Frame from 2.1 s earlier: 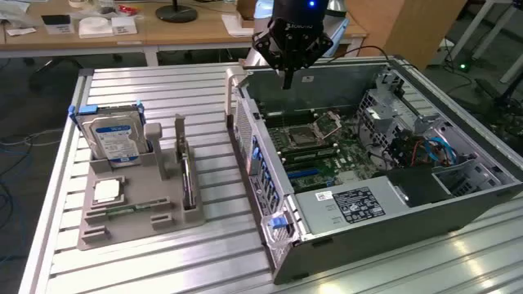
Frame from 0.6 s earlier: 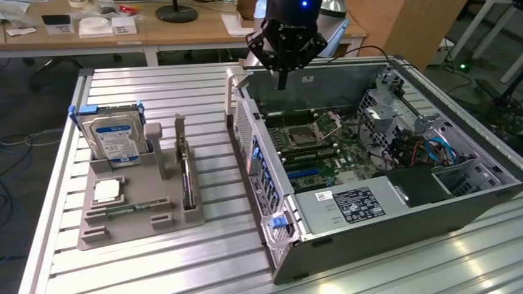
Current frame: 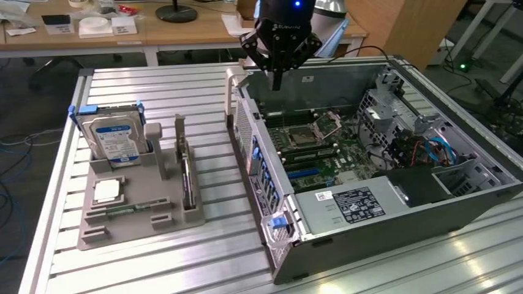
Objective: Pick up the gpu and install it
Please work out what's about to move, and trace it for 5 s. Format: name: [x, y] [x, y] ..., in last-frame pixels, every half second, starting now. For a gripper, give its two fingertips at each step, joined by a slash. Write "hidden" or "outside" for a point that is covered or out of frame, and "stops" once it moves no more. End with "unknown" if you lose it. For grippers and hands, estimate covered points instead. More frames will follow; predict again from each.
gripper: [273, 89]/[273, 89] [269, 89]/[269, 89] [265, 90]/[264, 90] [260, 90]/[260, 90] [255, 91]/[255, 91] [250, 91]/[250, 91] [245, 92]/[245, 92] [240, 92]/[239, 92] [233, 93]/[233, 93] [227, 93]/[227, 93] [221, 94]/[220, 94]

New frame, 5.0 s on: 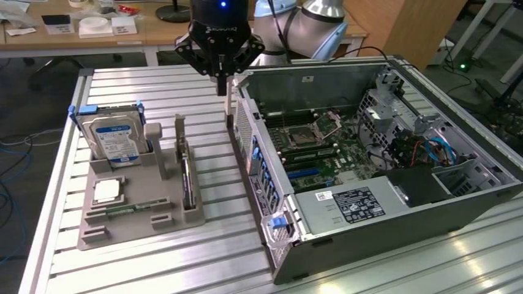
gripper: [221, 94]/[220, 94] [214, 95]/[214, 95] [208, 95]/[208, 95] [201, 96]/[201, 96] [191, 97]/[191, 97] [181, 98]/[181, 98] [173, 99]/[173, 99] [167, 99]/[166, 99] stops

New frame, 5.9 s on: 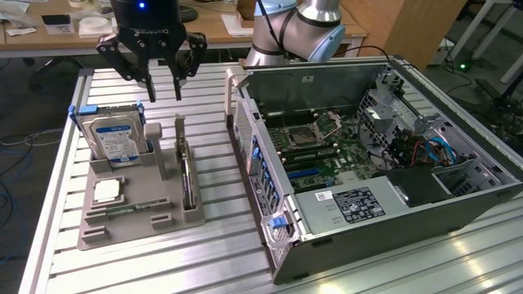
gripper: [175, 99]/[158, 100] [181, 98]/[151, 99] [181, 100]/[149, 102] [181, 105]/[149, 107] [182, 108]/[150, 112] [183, 112]/[151, 115] [184, 118]/[152, 122] [185, 123]/[153, 127] [185, 125]/[154, 129] [188, 129]/[153, 133] [191, 131]/[152, 136]

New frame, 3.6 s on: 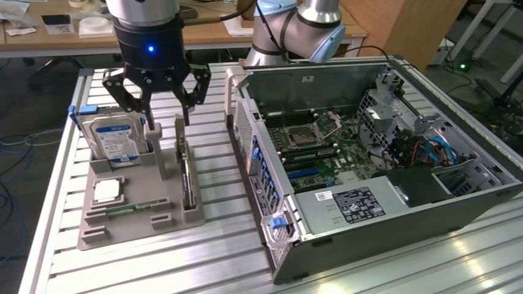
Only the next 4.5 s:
gripper: [185, 124]/[154, 127] [185, 126]/[154, 130] [189, 129]/[152, 133] [191, 132]/[152, 137] [193, 136]/[155, 141] [194, 141]/[156, 145] [195, 145]/[158, 150] [198, 148]/[161, 153] [199, 151]/[162, 156] [198, 155]/[162, 160]

